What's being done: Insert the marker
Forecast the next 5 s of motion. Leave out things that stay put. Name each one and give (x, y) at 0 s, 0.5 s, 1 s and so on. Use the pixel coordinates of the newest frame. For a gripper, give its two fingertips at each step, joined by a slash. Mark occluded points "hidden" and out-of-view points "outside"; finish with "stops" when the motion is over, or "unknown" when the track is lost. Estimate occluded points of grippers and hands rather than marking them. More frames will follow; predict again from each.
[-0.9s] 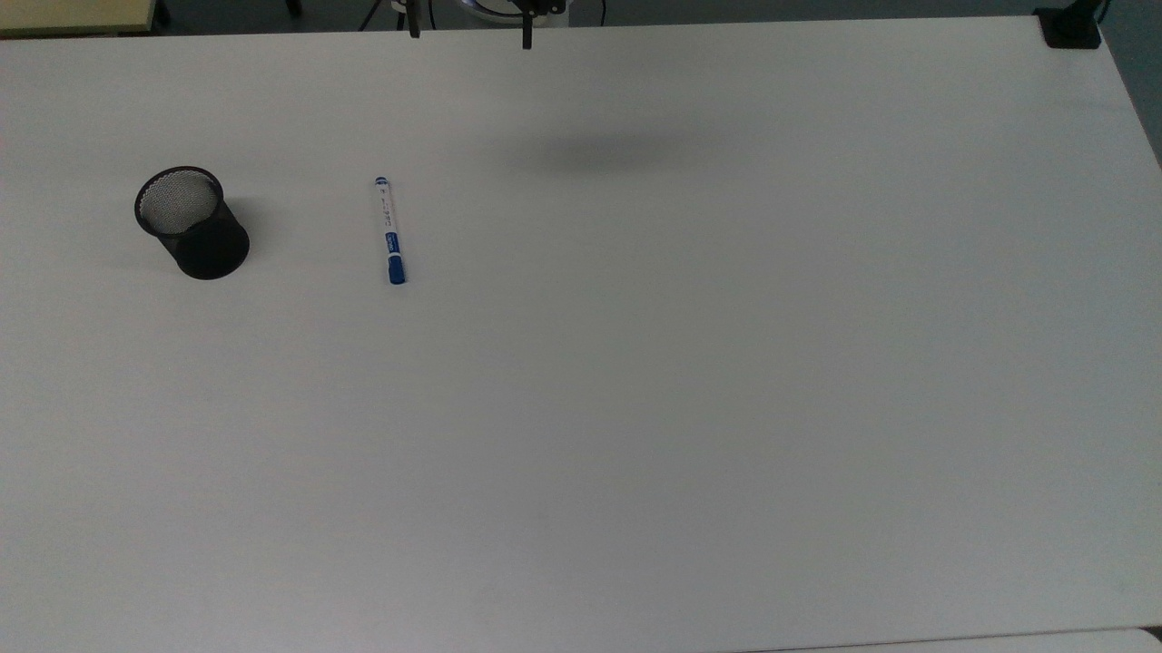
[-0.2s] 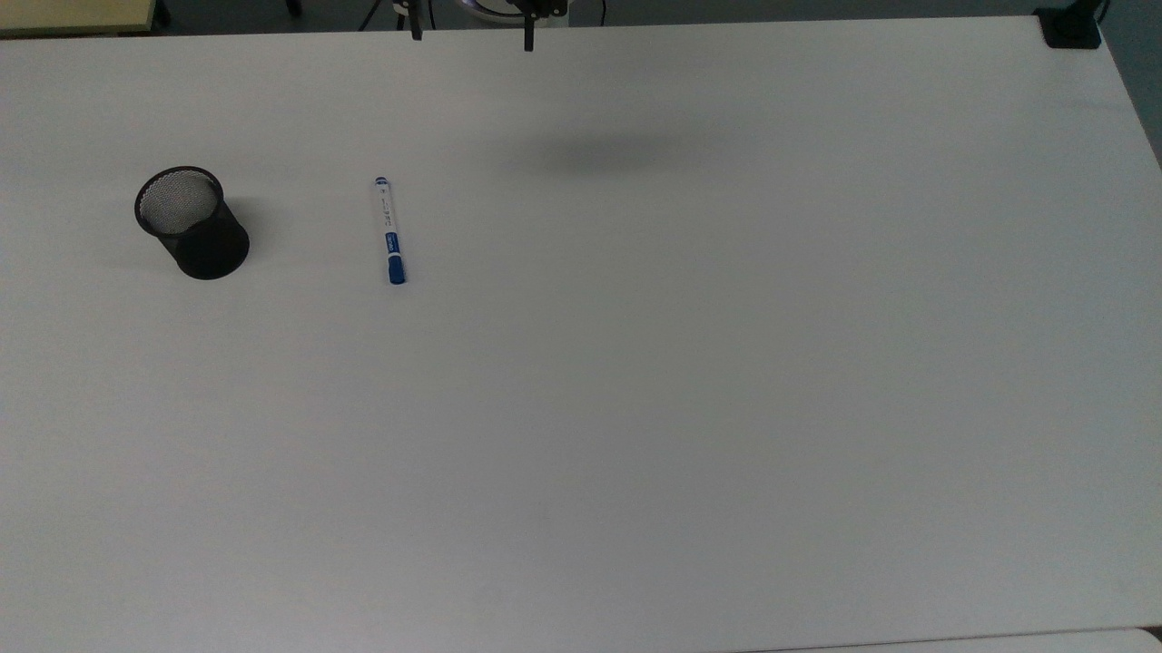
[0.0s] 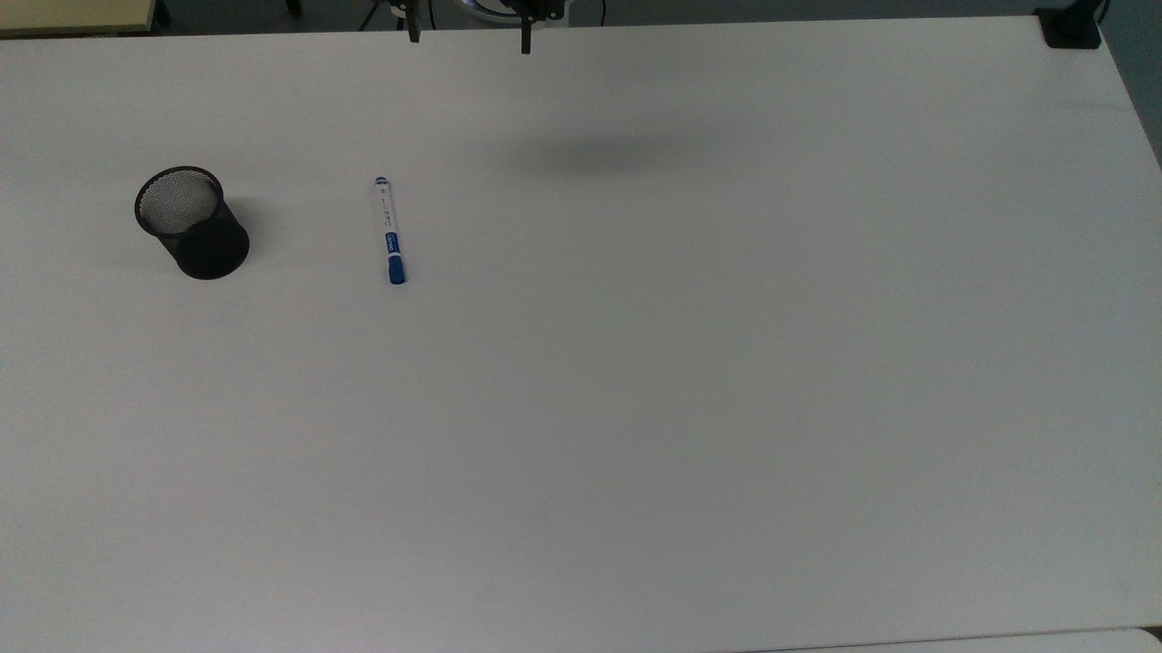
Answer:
blue and white marker: (390, 230) (390, 230) (390, 230) (390, 230) (390, 230) (390, 231) (372, 239) (306, 247) (217, 214) (161, 204) (183, 219)
gripper: (418, 36)/(518, 46) (359, 83)/(453, 92) (327, 174)/(413, 176) (347, 242)/(416, 240) (370, 255)/(402, 254) (379, 260)/(398, 259) (377, 266)/(391, 266) (293, 275)/(310, 276) (190, 232)/(209, 236) (125, 222)/(144, 227) (127, 218)/(151, 224)

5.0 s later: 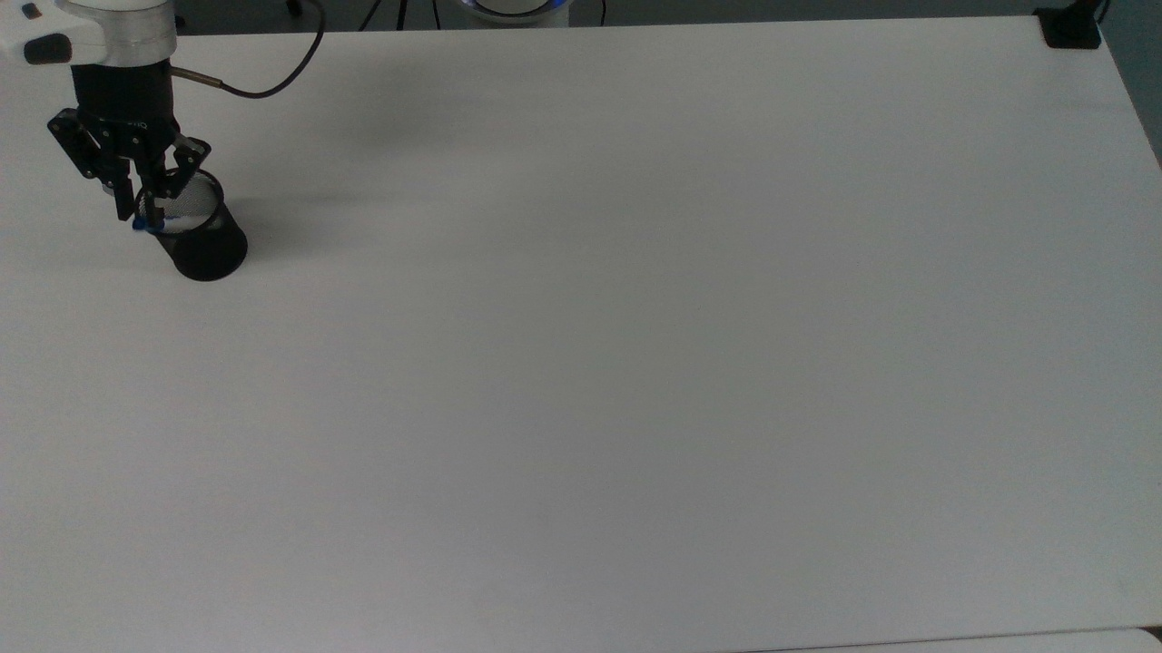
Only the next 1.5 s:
gripper: (127, 218)/(152, 224) (114, 212)/(184, 229) (295, 207)/(393, 215) (434, 78)/(535, 80)

